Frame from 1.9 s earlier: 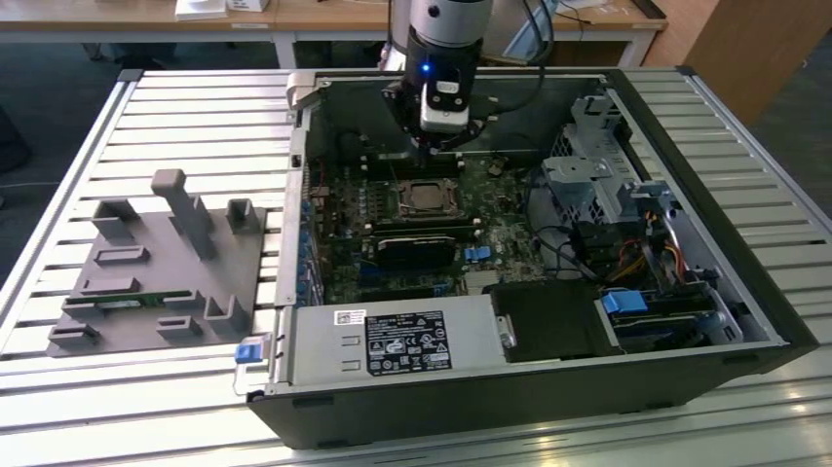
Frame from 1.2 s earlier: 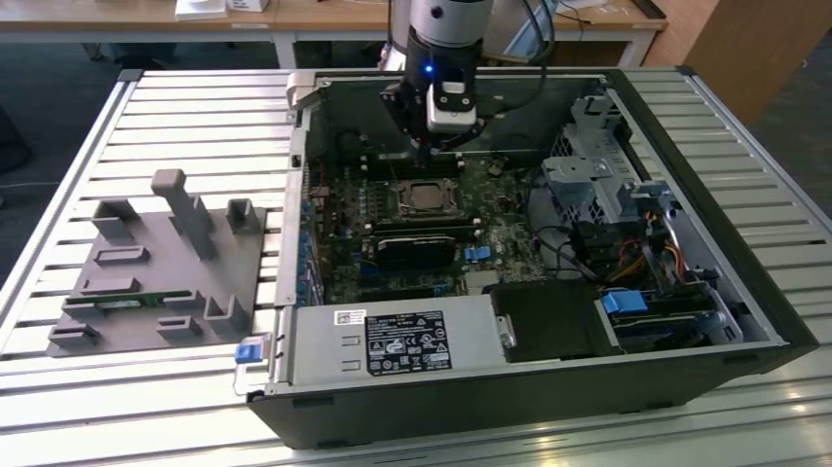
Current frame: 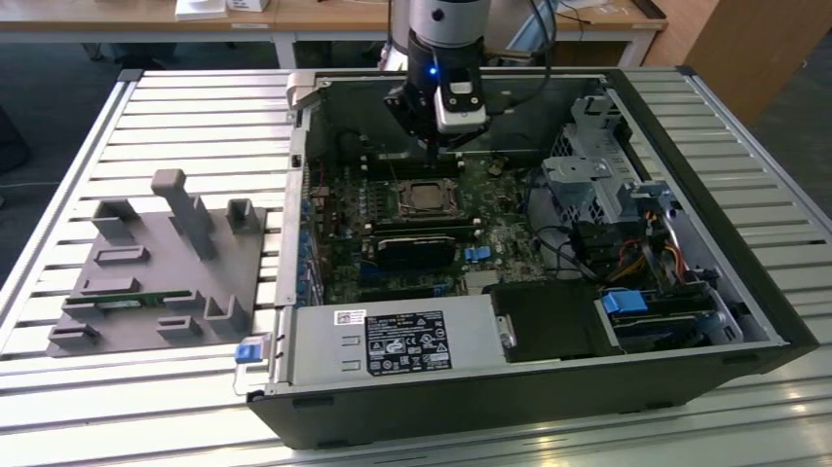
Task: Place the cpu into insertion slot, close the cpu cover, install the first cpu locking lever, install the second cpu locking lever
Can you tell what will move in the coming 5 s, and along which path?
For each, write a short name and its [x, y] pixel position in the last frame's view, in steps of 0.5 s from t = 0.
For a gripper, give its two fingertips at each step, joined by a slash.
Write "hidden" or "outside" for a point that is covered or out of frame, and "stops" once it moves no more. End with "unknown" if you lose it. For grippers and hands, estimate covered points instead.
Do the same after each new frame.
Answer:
gripper: [432, 171]/[432, 170] [432, 170]/[432, 170] [432, 171]/[431, 171] [431, 171]/[431, 171] [431, 171]/[430, 171] [430, 171]/[430, 171] [430, 171]/[430, 171] [430, 171]/[430, 171] [425, 172]/[425, 172] [421, 170]/[420, 170] [411, 171]/[411, 171]

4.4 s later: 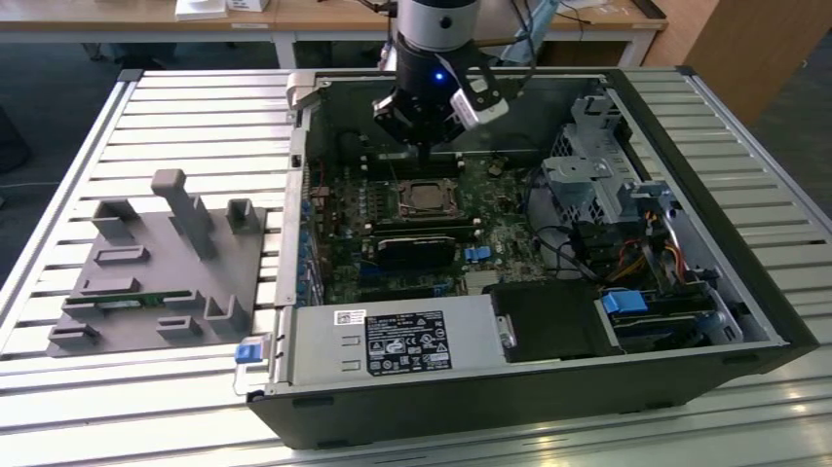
gripper: [422, 170]/[421, 170] [413, 170]/[413, 170] [406, 171]/[406, 171] [406, 171]/[406, 171] [404, 172]/[403, 172] [403, 172]/[402, 172] [401, 173]/[401, 173] [397, 174]/[396, 174] [392, 173]/[392, 173] [388, 171]/[387, 171] [383, 169]/[383, 169]

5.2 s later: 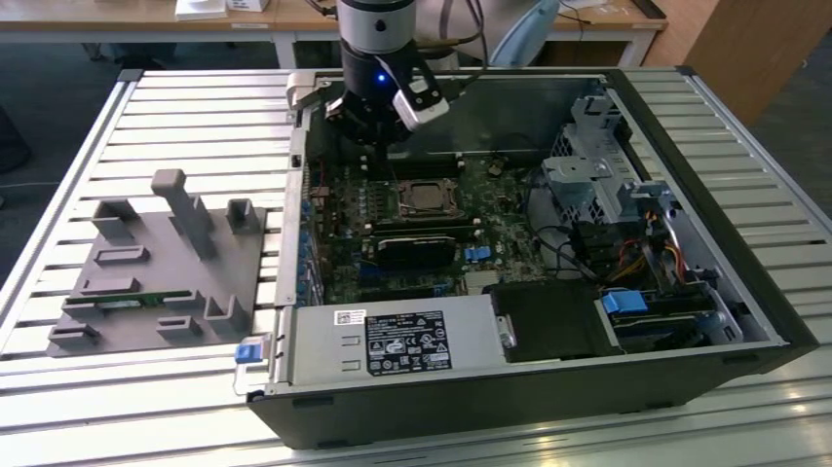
thin metal cpu locking lever: [393, 171] [393, 171] [394, 171] [398, 169] [401, 168] [413, 170] stops
gripper: [381, 169]/[381, 169] [379, 166]/[378, 166] [378, 163]/[378, 163] [383, 163]/[383, 163] [395, 162]/[395, 162] [410, 162]/[409, 162] [412, 163]/[411, 163] [416, 165]/[415, 165] stops

